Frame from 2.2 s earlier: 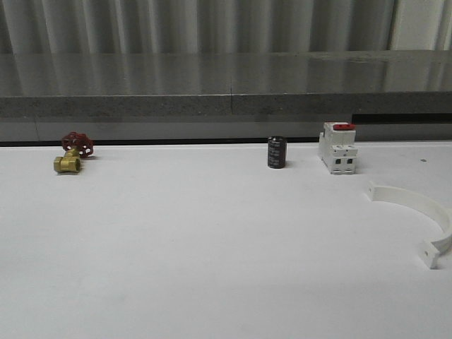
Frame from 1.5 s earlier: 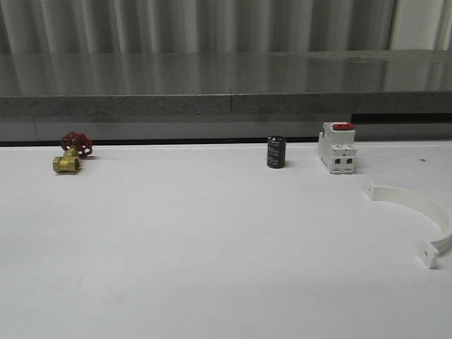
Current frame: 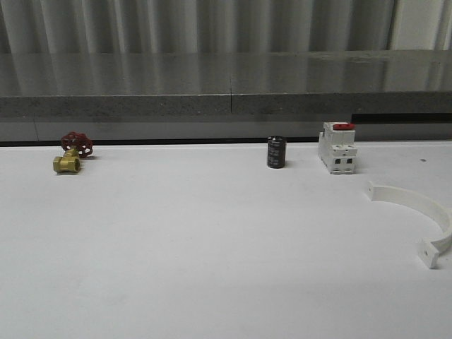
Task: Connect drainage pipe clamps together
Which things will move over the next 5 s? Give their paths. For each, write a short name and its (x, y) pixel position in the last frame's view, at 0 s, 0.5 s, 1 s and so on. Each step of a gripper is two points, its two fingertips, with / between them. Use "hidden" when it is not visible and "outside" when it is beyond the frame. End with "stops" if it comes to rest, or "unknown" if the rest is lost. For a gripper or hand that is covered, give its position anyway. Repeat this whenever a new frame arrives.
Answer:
white half-ring pipe clamp: hidden hidden hidden hidden hidden hidden hidden hidden (30, 126) (98, 154) (152, 180)
robot's left gripper: outside outside outside outside outside outside outside outside outside (103, 157)/(115, 154) (125, 206)/(138, 202)

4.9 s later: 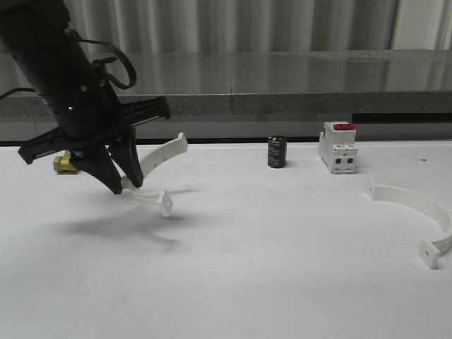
white half-ring pipe clamp: (152, 176) (151, 198) (151, 201) (152, 210) stops
robot's left gripper: (125, 195)/(137, 192) (127, 218)/(139, 214) (126, 222)/(140, 218) (114, 218)/(163, 205) (84, 125)/(134, 123) outside outside outside outside stops

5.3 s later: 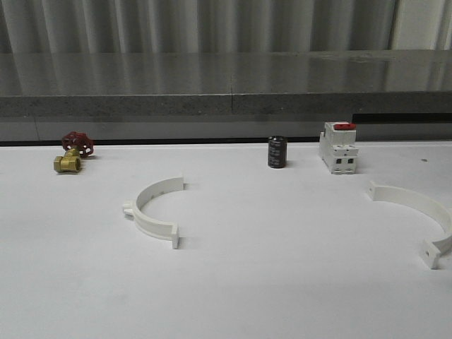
white half-ring pipe clamp: (422, 220) (422, 220) (422, 220) (422, 220) (385, 205) (338, 187) (273, 181) (232, 196) (217, 202) (213, 203) (210, 203)
robot's right gripper: outside (437, 193)/outside (426, 224)/outside (426, 228)/outside (443, 232)/outside (392, 208)/(409, 209) (277, 187)/(293, 189) (245, 206)/(261, 207) (227, 205)/(242, 207) (229, 208)/(244, 209) (220, 208)/(236, 210)

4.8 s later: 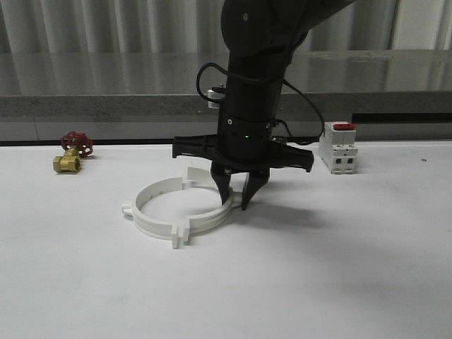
white half-ring pipe clamp: (212, 203) (206, 204) (205, 208) stops
robot's right gripper: (225, 208)/(240, 210) (219, 208)/(234, 211) (209, 207)/(241, 212) (228, 131)/(261, 133) (444, 38)/outside outside outside outside outside outside outside

